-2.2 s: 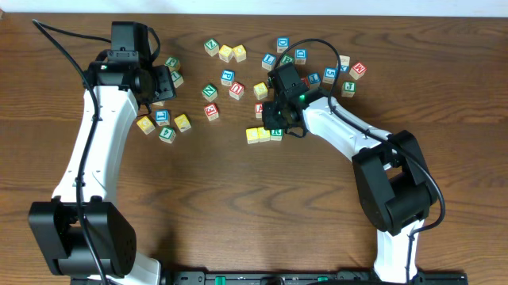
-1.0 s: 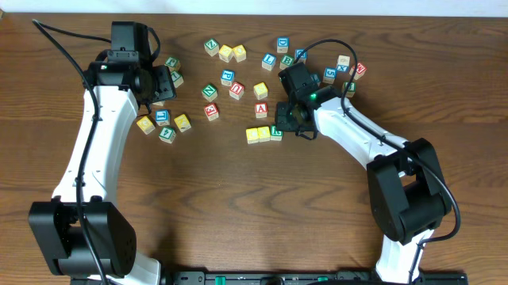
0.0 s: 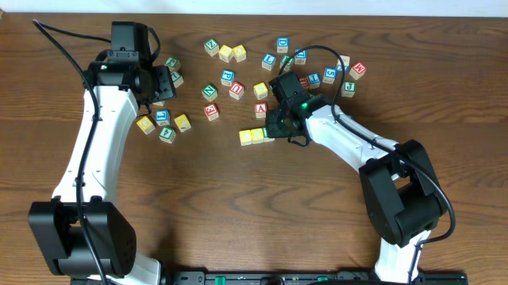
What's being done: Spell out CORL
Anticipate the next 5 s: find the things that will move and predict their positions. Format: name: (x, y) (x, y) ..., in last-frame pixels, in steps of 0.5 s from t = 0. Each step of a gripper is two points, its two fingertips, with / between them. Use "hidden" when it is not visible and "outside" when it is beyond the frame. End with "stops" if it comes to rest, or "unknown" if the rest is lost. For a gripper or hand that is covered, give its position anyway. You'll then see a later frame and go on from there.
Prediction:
robot's left gripper: (142, 91)/(167, 87) (143, 91)/(167, 87) (143, 91)/(167, 87) (143, 91)/(167, 87) (142, 88)/(166, 84) (143, 88)/(167, 83) (144, 89)/(168, 83) (140, 95)/(162, 87) (150, 116)/(166, 102) (155, 123)/(167, 107) (158, 122)/(169, 106)
robot's right gripper: (276, 127)/(276, 127) (286, 100)/(299, 100) (319, 65)/(333, 67) (326, 64)/(340, 67) (323, 65)/(337, 68) (312, 61)/(327, 63) (311, 64)/(328, 66) (311, 65)/(328, 67) (312, 69)/(329, 71) stops

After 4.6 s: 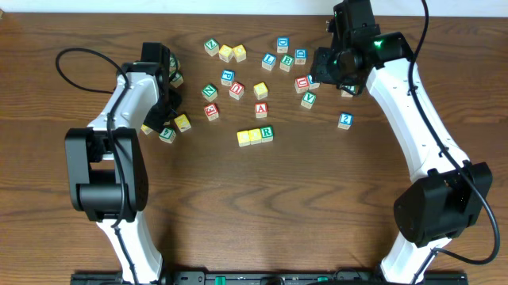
blue L block: hidden hidden hidden hidden (184, 95) hidden hidden hidden hidden (279, 130) (279, 130)
robot's left gripper: (157, 126)/(168, 110) (159, 124)/(170, 108) (160, 119)/(167, 108) (160, 117)/(168, 110) (179, 91)/(188, 87) (253, 99)/(264, 98) (275, 120)/(286, 119) (272, 127)/(283, 126) (275, 119)/(291, 117) (222, 97)/(239, 94) (168, 119)/(181, 113)
robot's right gripper: (312, 71)/(330, 73) (312, 73)/(331, 75) (312, 74)/(332, 76) (312, 74)/(332, 76) (315, 71)/(338, 73) (347, 70)/(371, 76) (348, 76)/(372, 82) (348, 76)/(373, 82) (348, 76)/(373, 82) (339, 78)/(360, 83) (303, 92)/(319, 93)

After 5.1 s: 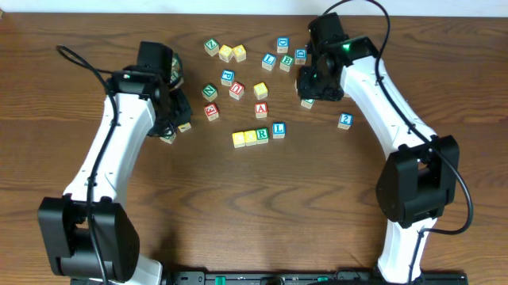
robot's left gripper: (171, 122)/(181, 118) (175, 135)/(184, 131) (175, 138)/(184, 134) (187, 134)/(195, 131) (188, 132)/(196, 128) (189, 131)/(196, 128) (189, 131)/(196, 128) (189, 131)/(196, 128) (202, 136)/(209, 133) (203, 143)/(209, 141) (205, 144)/(211, 142)
robot's right gripper: (301, 92)/(313, 93) (295, 97)/(304, 97) (286, 104)/(292, 104) (284, 114)/(288, 114) (280, 121)/(283, 120) (280, 122)/(282, 122) (274, 125)/(274, 125) (270, 126)/(270, 126) (289, 115)/(289, 115) (293, 131)/(293, 131) (288, 137)/(289, 137)

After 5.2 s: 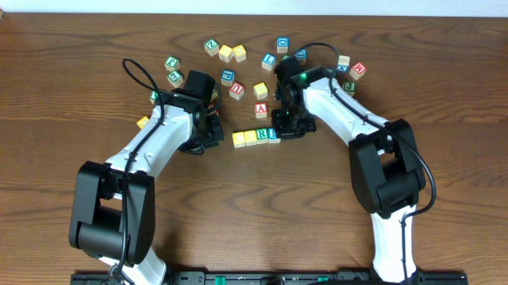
robot's left gripper: (206, 143)/(211, 142) (207, 141)/(212, 139) (213, 136)/(216, 136) (220, 139)/(221, 139) (226, 138)/(227, 137) (234, 138)/(235, 138) (235, 134)/(236, 134) stops
robot's right gripper: (282, 138)/(284, 138) (279, 134)/(280, 134) (288, 123)/(293, 123) (291, 122)/(298, 122) (291, 122)/(299, 122) (292, 124)/(300, 124) (292, 122)/(299, 123) (293, 129)/(300, 130) (287, 134)/(293, 135) (286, 136)/(292, 137) (287, 139)/(292, 139)

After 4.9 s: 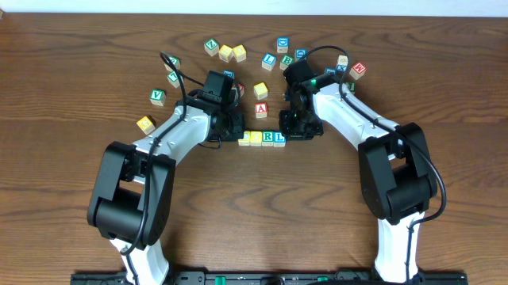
yellow O block: (256, 139) (256, 142) (254, 151) (254, 151) (254, 151) (254, 151) (254, 151) hidden hidden hidden (255, 148)
robot's left gripper: (237, 132)/(238, 132) (239, 131)/(240, 131) (242, 132)/(243, 132) (217, 124)/(218, 124) (183, 113)/(184, 113) (170, 117)/(171, 117) (177, 118)/(178, 117) (185, 120)/(186, 120) (196, 118)/(197, 118) stops
robot's right gripper: (287, 138)/(292, 138) (288, 142)/(293, 141) (285, 143)/(290, 143) (288, 134)/(292, 134) (257, 140)/(262, 139) (235, 157)/(241, 154) (241, 157)/(247, 154) (243, 158)/(249, 156) (248, 157)/(254, 154) (252, 149)/(258, 146) (254, 142)/(258, 138)

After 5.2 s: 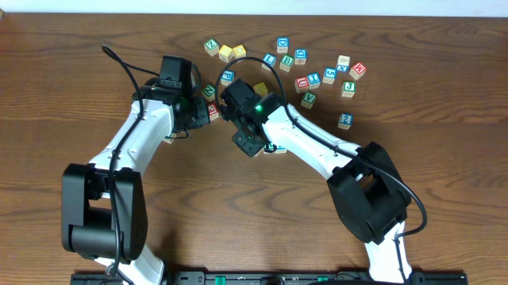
robot's left gripper: (197, 118)/(198, 118) (197, 117)/(198, 117) (197, 117)/(198, 117) (197, 117)/(198, 117) (177, 113)/(178, 113) (177, 115)/(178, 115) (181, 115)/(182, 115) (186, 115)/(187, 114) (183, 113)/(185, 112) stops
robot's right gripper: (249, 143)/(253, 139) (235, 152)/(239, 149) (247, 157)/(252, 153) (255, 154)/(259, 151) (234, 149)/(239, 145) (233, 151)/(237, 148) (240, 149)/(243, 147) (244, 149)/(247, 146) (230, 127)/(234, 124) (234, 129)/(237, 128) (239, 135)/(242, 134)

